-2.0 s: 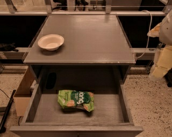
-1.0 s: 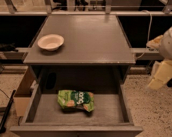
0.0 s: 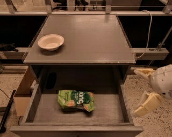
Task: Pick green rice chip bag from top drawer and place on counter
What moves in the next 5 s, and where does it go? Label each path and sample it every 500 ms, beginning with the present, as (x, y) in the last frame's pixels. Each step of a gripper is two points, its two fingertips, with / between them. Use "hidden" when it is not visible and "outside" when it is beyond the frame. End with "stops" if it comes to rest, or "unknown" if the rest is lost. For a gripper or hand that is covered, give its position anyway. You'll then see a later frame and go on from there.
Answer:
green rice chip bag: (76, 100) (76, 100) (76, 100) (76, 100) (76, 100) (76, 100) (76, 100) (76, 100) (76, 100) (75, 101) (72, 103)
robot gripper: (134, 71)/(132, 115) (127, 77)/(125, 121) (124, 80)/(121, 122) (109, 86)/(104, 127) (97, 89)/(92, 127) (89, 89)/(82, 126) (85, 89)/(76, 122) (85, 87)/(76, 117) (84, 88)/(76, 116) (84, 91)/(76, 117) (82, 95)/(75, 112)

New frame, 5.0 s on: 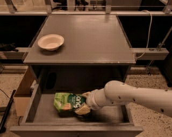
green rice chip bag: (72, 103) (71, 104) (71, 105) (73, 104) (79, 102) (84, 99) (89, 91) (90, 72) (92, 54) (89, 58) (85, 49)
robot gripper: (82, 95)/(75, 112) (80, 97)/(76, 111) (80, 98)/(76, 110) (82, 97)/(78, 109) (88, 94)/(85, 106) (94, 92)/(93, 104) (99, 83)/(98, 96) (101, 63)/(100, 76) (103, 44)/(102, 56) (99, 49)/(98, 60) (95, 41)/(93, 52)

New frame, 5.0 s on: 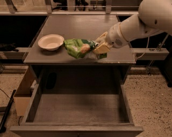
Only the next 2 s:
green rice chip bag: (85, 49) (88, 44) (89, 43) (89, 44) (89, 45)
robot gripper: (95, 41)/(93, 52) (97, 37)/(95, 46) (98, 36)/(96, 45) (98, 38)/(96, 46) (98, 39)/(95, 47)

